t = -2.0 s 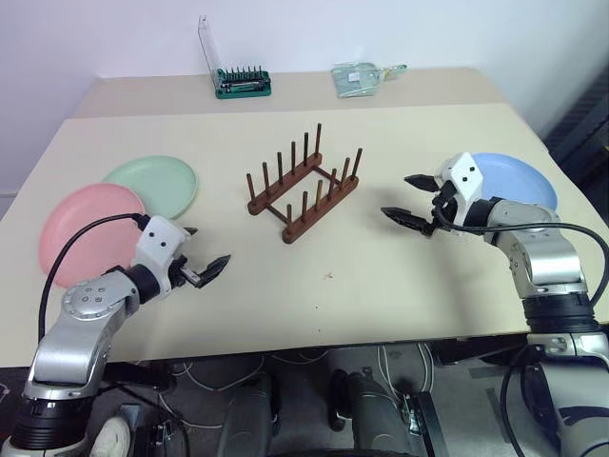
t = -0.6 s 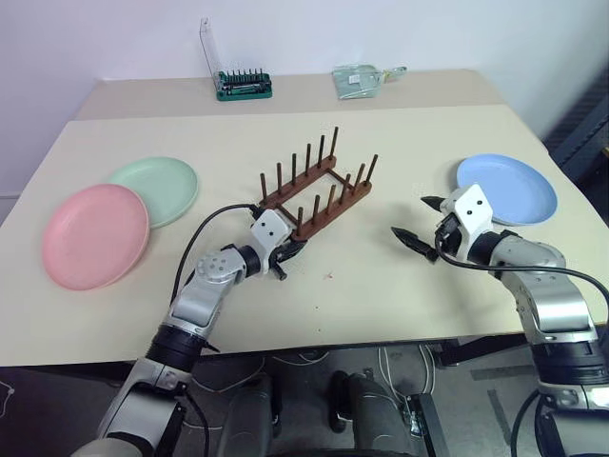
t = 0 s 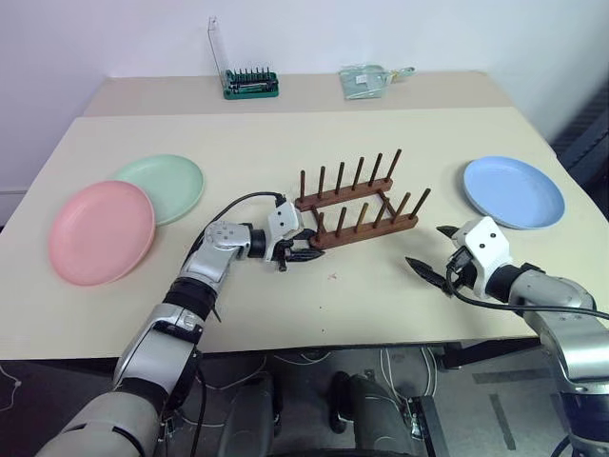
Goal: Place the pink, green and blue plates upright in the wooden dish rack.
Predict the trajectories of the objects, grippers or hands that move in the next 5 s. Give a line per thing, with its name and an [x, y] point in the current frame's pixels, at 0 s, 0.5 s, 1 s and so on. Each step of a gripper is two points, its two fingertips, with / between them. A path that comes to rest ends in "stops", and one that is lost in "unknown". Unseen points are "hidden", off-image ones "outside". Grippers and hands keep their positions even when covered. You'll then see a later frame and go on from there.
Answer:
wooden dish rack: [358, 207] [350, 208] [356, 207] [346, 183] [341, 181] [348, 182] stops
pink plate: [101, 232] [91, 239] [106, 233] [94, 241] [84, 245] [93, 239] [99, 243] [193, 179] [286, 114] [327, 110] [368, 102]
green plate: [154, 189] [145, 194] [159, 192] [147, 198] [139, 200] [147, 195] [148, 194] [143, 194] stops
blue plate: [514, 192] [501, 188] [511, 195] [499, 191] [492, 187] [501, 191] stops
left gripper: [325, 252]/[316, 233] [289, 265]/[283, 250] [323, 258]/[313, 247] [303, 213]/[294, 206] [208, 187]/[181, 175] [44, 261]/[34, 252] [63, 284]/[57, 274] [146, 193]/[142, 185] [229, 103]/[226, 95] [254, 146]/[246, 133] [274, 197]/[260, 178]
right gripper: [405, 257]/[436, 228] [410, 254]/[414, 248] [395, 233]/[400, 228] [392, 215]/[399, 208] [356, 230]/[373, 207] [333, 241]/[353, 206] [330, 243]/[350, 207] [312, 196]/[321, 202] [293, 149]/[291, 198] [326, 132]/[328, 162] [366, 109]/[371, 123]

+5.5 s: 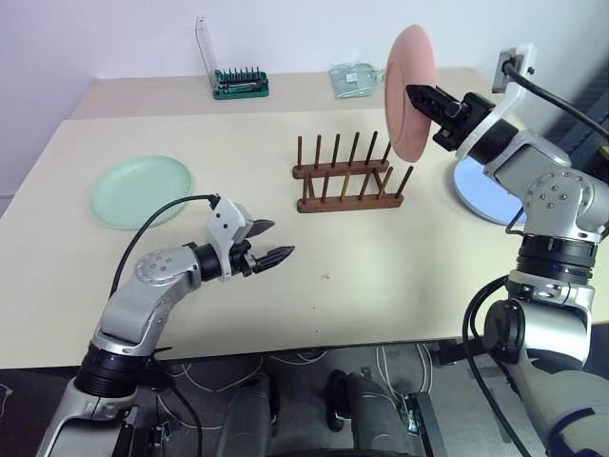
pink plate: [410, 93] [410, 82] [405, 86] [393, 134] [391, 143] [394, 144] [399, 145] [397, 144] [390, 143] stops
green plate: [141, 192] [141, 192] [141, 192] [141, 192] [141, 192] [145, 191] [160, 175] [215, 115] [284, 99] [289, 100] [330, 66]
left gripper: [295, 248]/[275, 223] [298, 250]/[279, 225] [301, 252]/[281, 227] [302, 252]/[282, 227] [268, 239]/[249, 217] [117, 208]/[107, 195] [143, 205]/[135, 194] [171, 141]/[167, 131] [233, 115]/[230, 105] [235, 125]/[227, 113] [226, 170]/[191, 159]
right gripper: [406, 87]/[415, 85] [410, 71]/[418, 69] [406, 63]/[415, 62] [394, 91]/[403, 90] [409, 101]/[439, 91] [296, 213]/[310, 157] [290, 222]/[306, 170] [292, 196]/[305, 163] [293, 139]/[289, 177] [295, 147]/[302, 151] [321, 96]/[336, 93]

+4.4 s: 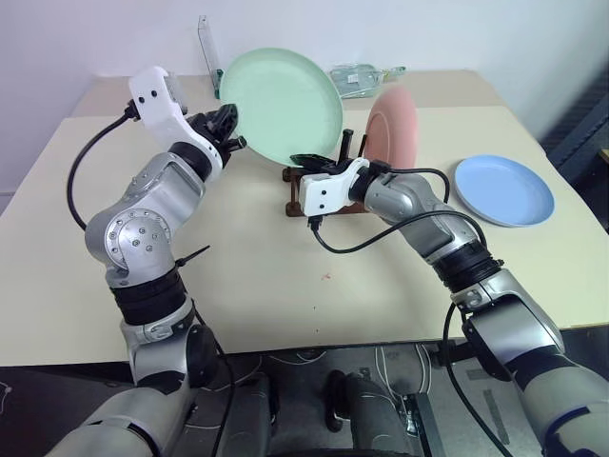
green plate: [281, 107] [322, 73] [344, 86] [346, 126] [345, 146] [343, 146] [342, 146] [339, 145] [344, 145] stops
blue plate: [503, 190] [505, 190] [504, 189] [503, 189] [503, 188] [502, 188] [505, 167] [523, 64] [344, 39] [301, 96] [299, 142]
left gripper: [237, 116]/[234, 104] [228, 161]/[198, 150] [261, 224]/[228, 205] [287, 255]/[261, 231] [293, 257]/[267, 232] [301, 260]/[277, 232] [306, 262]/[282, 233] [304, 265]/[280, 236] [298, 265]/[274, 235] [292, 265]/[267, 236] [291, 264]/[266, 236]
right gripper: [290, 157]/[295, 163] [316, 106]/[329, 105] [335, 100]/[349, 98] [334, 116]/[347, 114] [351, 141]/[379, 135] [418, 187]/[438, 176] [460, 199]/[472, 185] [475, 103]/[483, 92] [332, 18]/[345, 15] [295, 70]/[306, 69] [290, 94]/[301, 92]

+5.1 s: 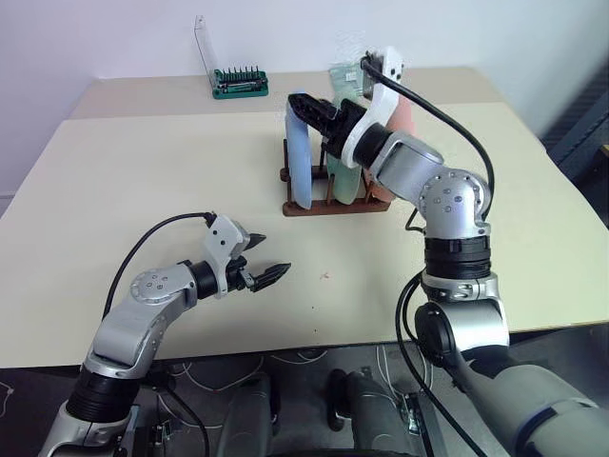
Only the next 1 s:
left gripper: [291, 264]/[266, 236] [289, 264]/[265, 236] [258, 250]/[231, 227]
right gripper: [288, 95]/[300, 93] [371, 130]/[386, 108] [422, 212]/[436, 196]

